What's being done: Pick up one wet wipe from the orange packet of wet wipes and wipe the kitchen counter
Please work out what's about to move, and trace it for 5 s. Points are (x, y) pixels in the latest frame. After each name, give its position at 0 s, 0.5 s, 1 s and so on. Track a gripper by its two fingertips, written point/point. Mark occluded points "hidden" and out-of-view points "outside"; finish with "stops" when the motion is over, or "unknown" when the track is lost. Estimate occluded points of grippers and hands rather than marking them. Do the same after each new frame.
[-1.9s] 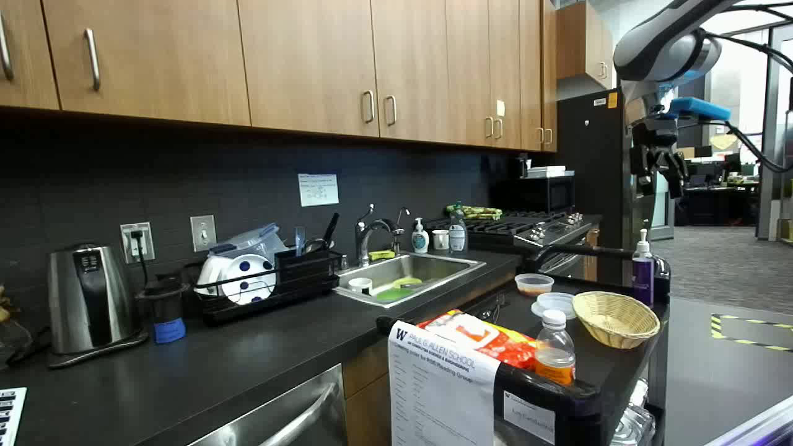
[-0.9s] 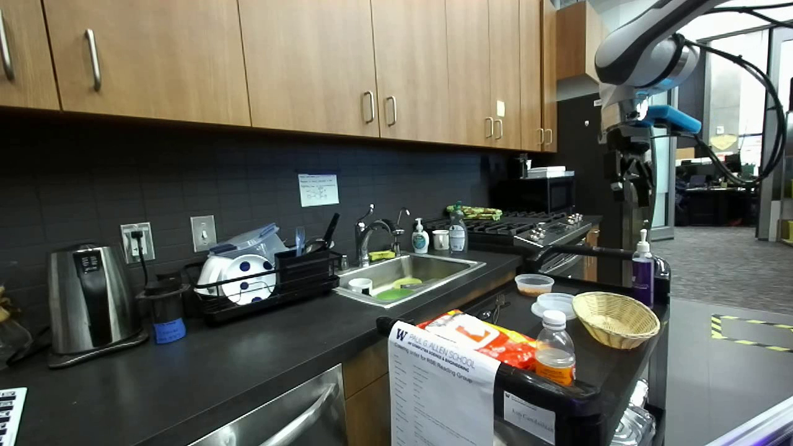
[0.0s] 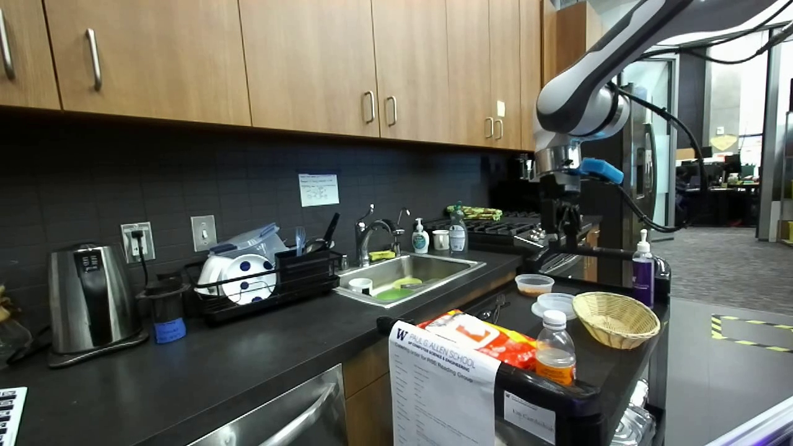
gripper: (572, 252)/(557, 253) (540, 276)/(528, 281) (506, 286)/(492, 290) (480, 299)/(465, 304) (475, 318)/(463, 325) (469, 321)/(466, 323) (468, 308)/(467, 309) (476, 300)/(474, 300) (478, 301)/(474, 302) (481, 302)/(471, 308) (480, 312)/(474, 316)

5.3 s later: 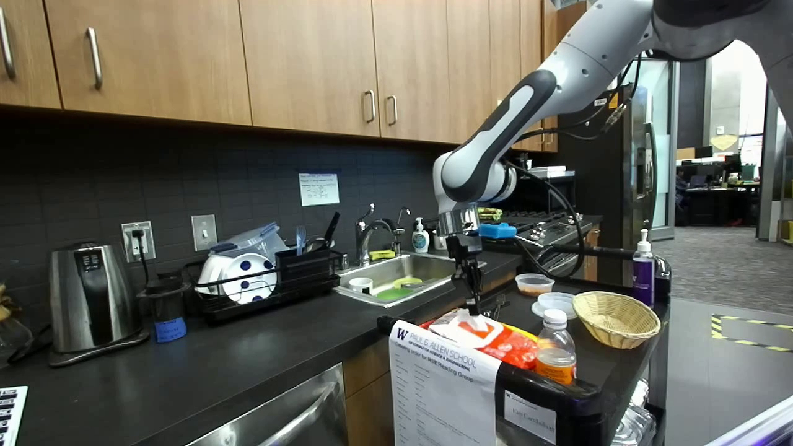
white wet wipe: (470, 321) (468, 317) (469, 303) (465, 278) (473, 247) (488, 260) (510, 285) (533, 305) (539, 317) (536, 322) (536, 323)
gripper: (476, 314)/(476, 315) (472, 309)/(472, 309) (469, 280)/(469, 280) (466, 243)/(466, 243) (474, 208)/(474, 208) (495, 220)/(495, 220) (513, 252)/(513, 252) (541, 282)/(541, 282) (552, 307)/(552, 307) (544, 310)/(540, 315) (546, 303)/(534, 316)

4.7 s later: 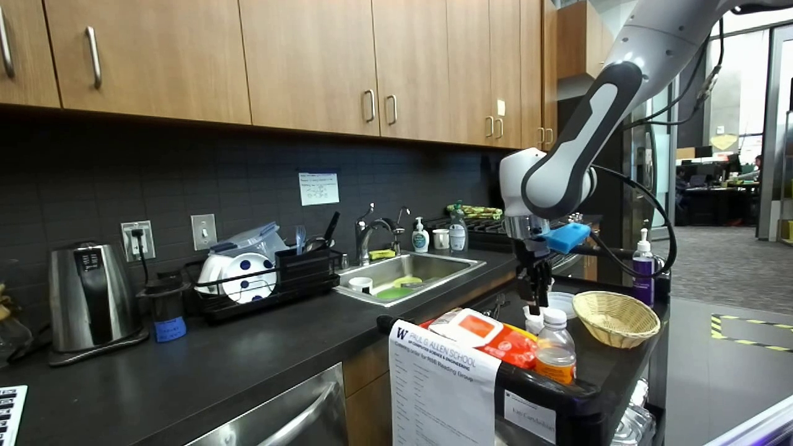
white wet wipe: (535, 323) (536, 323) (537, 326) (538, 328) (534, 331) (532, 332) (528, 327) (521, 317) (507, 321) (503, 322) (518, 320)
gripper: (543, 307)/(536, 314) (551, 303)/(535, 318) (556, 313)/(541, 326) (551, 330)/(546, 335) (540, 338)/(540, 339) (524, 346)/(524, 346) (536, 333)/(536, 334) (523, 320)/(523, 320) (509, 326)/(509, 326) (503, 331)/(503, 331) (528, 321)/(527, 322)

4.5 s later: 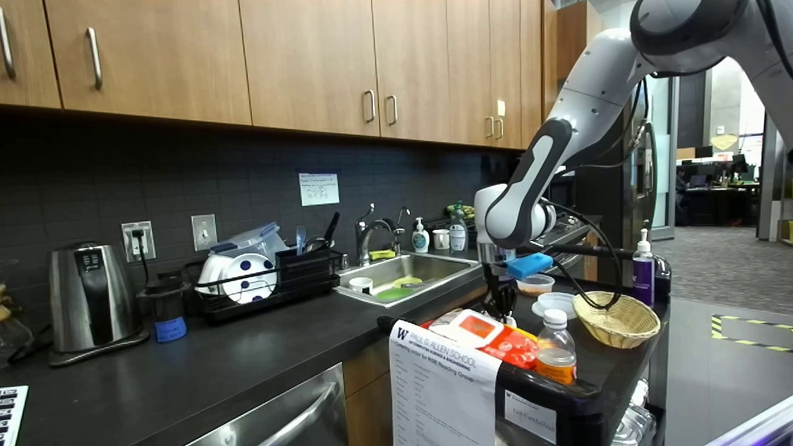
white wet wipe: (503, 322) (519, 319) (536, 317) (547, 318) (551, 330) (546, 335) (525, 326) (527, 313) (535, 305) (526, 309) (508, 318)
gripper: (504, 331)/(504, 331) (529, 321)/(528, 321) (550, 315)/(549, 315) (558, 320)/(558, 320) (563, 334)/(563, 334) (551, 346)/(551, 346) (532, 332)/(531, 333) (532, 318)/(532, 318) (539, 309)/(538, 309) (530, 313)/(529, 313) (510, 322)/(510, 323)

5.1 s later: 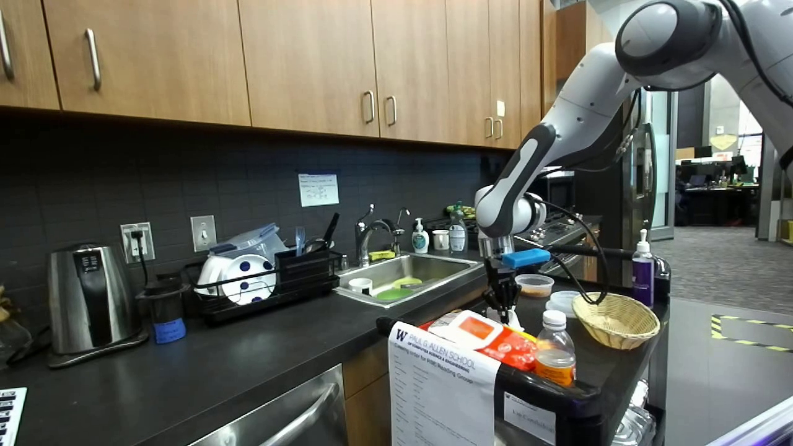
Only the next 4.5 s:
white wet wipe: (506, 320) (522, 317) (538, 315) (551, 319) (567, 338) (578, 350) (587, 356) (595, 363) stops
gripper: (507, 324)/(507, 324) (501, 331)/(500, 331) (538, 324)/(538, 324) (559, 322)/(558, 323) (564, 341)/(563, 342) (583, 360)/(582, 360) (593, 365)/(591, 365) (583, 343)/(574, 347) (567, 309)/(551, 315) (557, 276)/(545, 284)

